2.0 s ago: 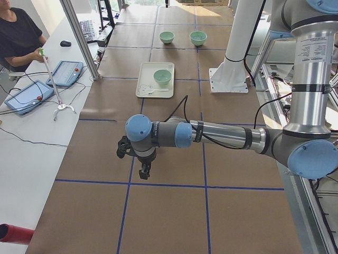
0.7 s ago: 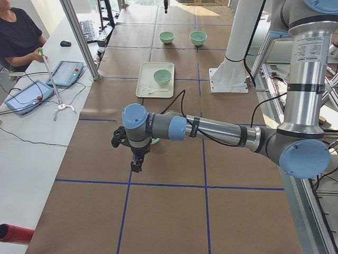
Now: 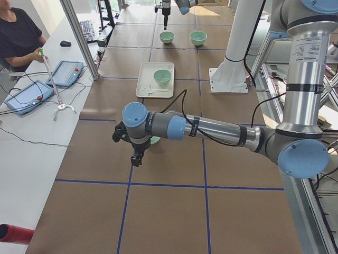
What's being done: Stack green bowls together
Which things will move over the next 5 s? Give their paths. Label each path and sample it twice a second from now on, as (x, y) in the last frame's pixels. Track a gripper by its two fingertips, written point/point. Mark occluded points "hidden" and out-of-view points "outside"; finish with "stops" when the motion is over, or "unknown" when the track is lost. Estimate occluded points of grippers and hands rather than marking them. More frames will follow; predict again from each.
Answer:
green bowl: (167, 37) (166, 37) (165, 37) (162, 46) (161, 58) (162, 66) (162, 70) (162, 71) (162, 72) (161, 73) (162, 75)
robot's left gripper: (139, 163)/(148, 146) (138, 162)/(147, 146) (138, 162)/(147, 145) (138, 159)/(147, 143) (138, 158)/(147, 142) (139, 157)/(147, 141) (139, 157)/(148, 141) (139, 157)/(148, 141) (139, 157)/(148, 141) (139, 157)/(148, 141) (139, 150)/(148, 135)
robot's right gripper: (165, 33)/(166, 29) (166, 37)/(166, 34) (165, 36)/(165, 36) (162, 42)/(162, 42) (163, 56)/(163, 56) (164, 66)/(164, 66) (165, 69)/(165, 68) (163, 69)/(163, 69) (162, 71)/(162, 70) (162, 71)/(162, 70) (161, 71)/(163, 68)

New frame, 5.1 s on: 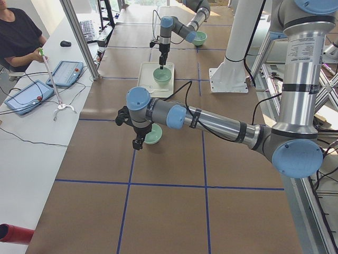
green bowl: (151, 134) (151, 134) (151, 134) (151, 130) (153, 108) (155, 86) (158, 70) (161, 69) (162, 71) stops
robot's left gripper: (141, 147)/(149, 132) (150, 139)/(154, 125) (152, 146)/(155, 133) (152, 149)/(154, 137) (153, 142)/(153, 140) (148, 101)/(148, 100) (161, 75)/(161, 75) (164, 76)/(164, 75) stops
robot's right gripper: (161, 70)/(164, 66) (158, 53)/(162, 49) (159, 47)/(161, 43) (159, 47)/(161, 43) (159, 47)/(161, 43) (159, 43)/(161, 40) (159, 41)/(161, 37) stops

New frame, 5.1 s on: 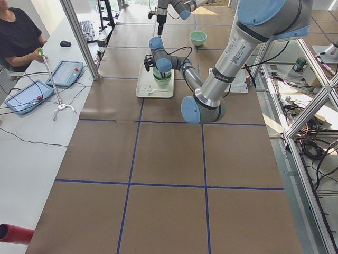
robot's left gripper: (164, 78)/(164, 78) (163, 80)/(163, 76) (161, 82)/(160, 72) (153, 102)/(156, 90) (134, 139)/(143, 126) (132, 167)/(140, 150) (139, 173)/(147, 155) (152, 180)/(158, 162) (151, 179)/(157, 161) (154, 182)/(158, 163) (155, 183)/(158, 164)
robot's right gripper: (159, 41)/(161, 36) (159, 40)/(160, 36) (158, 38)/(160, 34) (156, 21)/(156, 18) (155, 8)/(154, 4) (157, 7)/(155, 3) (158, 7)/(156, 3) (159, 8)/(158, 4) (160, 8)/(159, 4) (160, 8)/(159, 5) (163, 9)/(161, 5)

